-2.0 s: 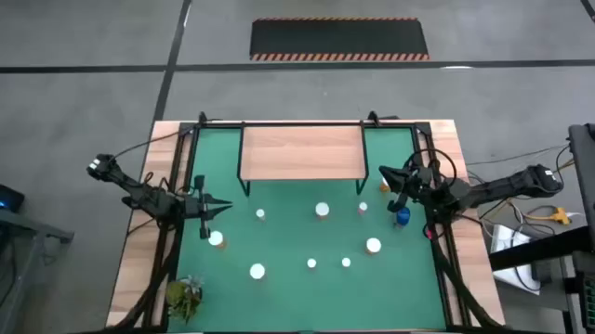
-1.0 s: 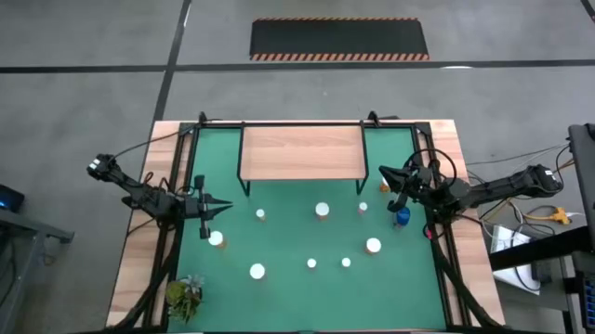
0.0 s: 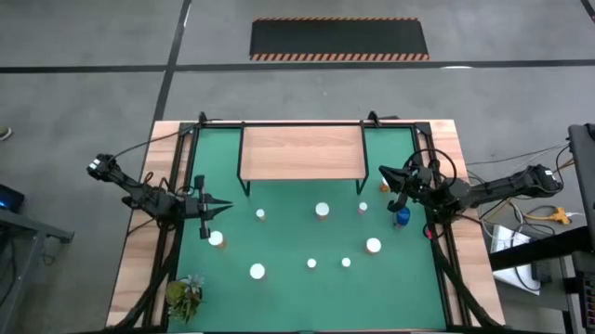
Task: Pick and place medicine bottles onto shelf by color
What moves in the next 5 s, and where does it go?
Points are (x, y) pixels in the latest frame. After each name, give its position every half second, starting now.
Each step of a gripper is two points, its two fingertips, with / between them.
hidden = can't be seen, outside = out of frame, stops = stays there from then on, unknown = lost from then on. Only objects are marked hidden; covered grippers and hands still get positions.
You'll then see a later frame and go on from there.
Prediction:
robot's left gripper: (233, 204)/(233, 205) (233, 204)/(233, 205) (232, 198)/(232, 198) (229, 197)/(229, 198) (215, 183)/(215, 184) (211, 179)/(212, 180) (210, 178)/(210, 179) (208, 177)/(208, 177) stops
robot's right gripper: (374, 171)/(374, 171) (374, 171)/(374, 171) (376, 167)/(376, 167) (373, 175)/(373, 175) (373, 176)/(373, 176) (364, 173)/(364, 173) (329, 186)/(329, 186) (315, 221)/(315, 221) (308, 233)/(308, 232) (307, 250)/(308, 235) (307, 263)/(308, 247)

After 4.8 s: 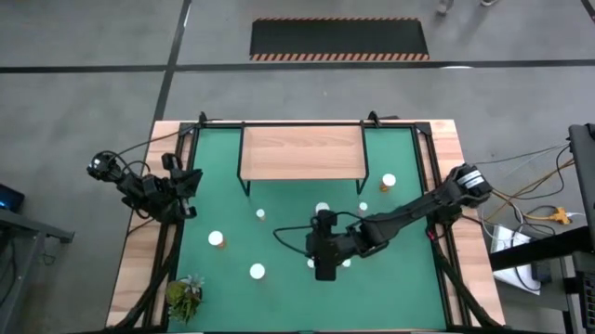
small orange pill bottle: (311, 265) hidden hidden hidden (299, 263) hidden hidden hidden hidden hidden hidden
robot's right gripper: (305, 256)/(306, 239) (308, 269)/(309, 254) (309, 269)/(310, 255) (310, 268)/(310, 262) (303, 267)/(303, 260) (290, 189)/(293, 183) (326, 123)/(331, 120) (337, 122)/(342, 119) (344, 125)/(349, 122) (343, 127)/(349, 124) (340, 132)/(349, 128)

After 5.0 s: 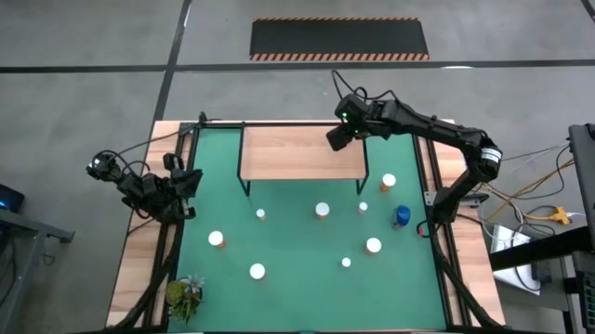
robot's left gripper: (206, 175)/(206, 176) (206, 175)/(206, 175) (202, 184)/(202, 185) (196, 195)/(196, 196) (218, 206)/(218, 207) (265, 223)/(264, 224) (283, 218)/(283, 219) (288, 220)/(288, 221) (280, 228)/(281, 229) (261, 213)/(266, 226) (259, 208)/(263, 219)
robot's right gripper: (340, 132)/(349, 128) (342, 135)/(353, 128) (332, 200)/(338, 187) (334, 250)/(335, 234) (327, 244)/(323, 229) (345, 225)/(341, 210) (371, 216)/(368, 201) stops

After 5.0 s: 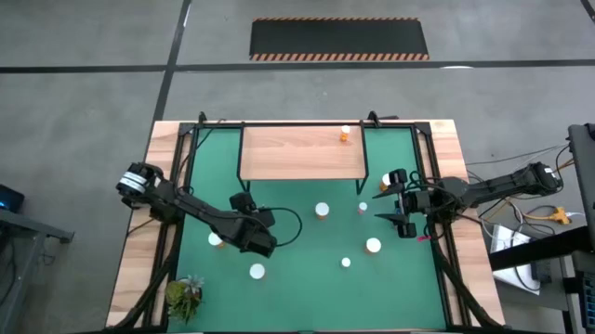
small yellow pill bottle: hidden hidden hidden hidden hidden (299, 200) (296, 172) hidden hidden hidden hidden
robot's left gripper: (258, 208)/(263, 219) (259, 207)/(264, 219) (259, 210)/(263, 218) (262, 215)/(264, 219) (288, 225)/(289, 230) (310, 203)/(311, 208) (272, 152)/(276, 156) (251, 151)/(256, 153) stops

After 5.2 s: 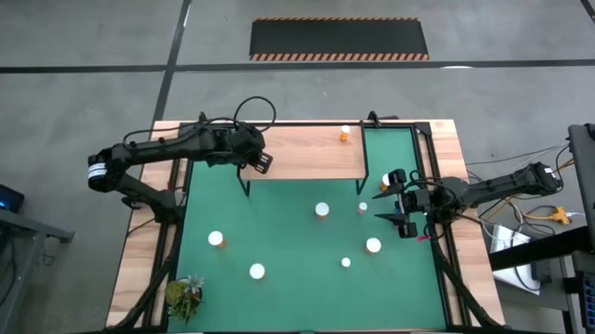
large orange pill bottle: (218, 240) (218, 240) (218, 240) (218, 240) (218, 240) (218, 240) (218, 240) hidden (248, 253) hidden hidden
robot's left gripper: (252, 146)/(259, 150) (249, 145)/(259, 152) (259, 183)/(267, 192) (230, 240)/(240, 249) (212, 238)/(227, 248) (209, 236)/(225, 245) (209, 235)/(221, 242) (214, 238)/(224, 244) (244, 251)/(252, 260) (277, 234)/(282, 246) (290, 170)/(294, 183)

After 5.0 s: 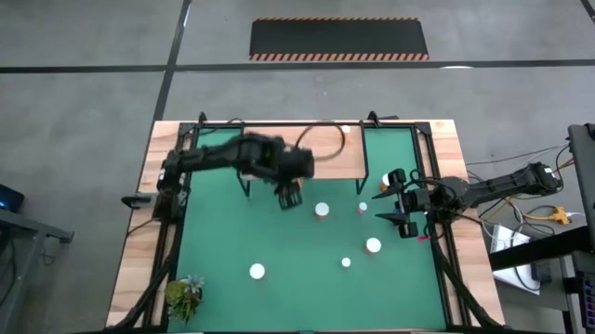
robot's left gripper: (290, 170)/(294, 183) (277, 130)/(282, 141) (273, 123)/(279, 133) (275, 127)/(281, 137) (277, 131)/(282, 140) (276, 130)/(283, 143) (278, 133)/(286, 147) (299, 195)/(298, 215) (296, 249)/(290, 268) (278, 233)/(273, 252) (257, 220)/(254, 240)
robot's right gripper: (375, 214)/(372, 199) (374, 215)/(371, 200) (374, 215)/(371, 199) (374, 215)/(371, 200) (374, 215)/(371, 200) (374, 215)/(371, 200) (374, 214)/(372, 199) (367, 214)/(365, 199) (346, 238)/(341, 222) (323, 258)/(319, 242) (327, 252)/(329, 238)

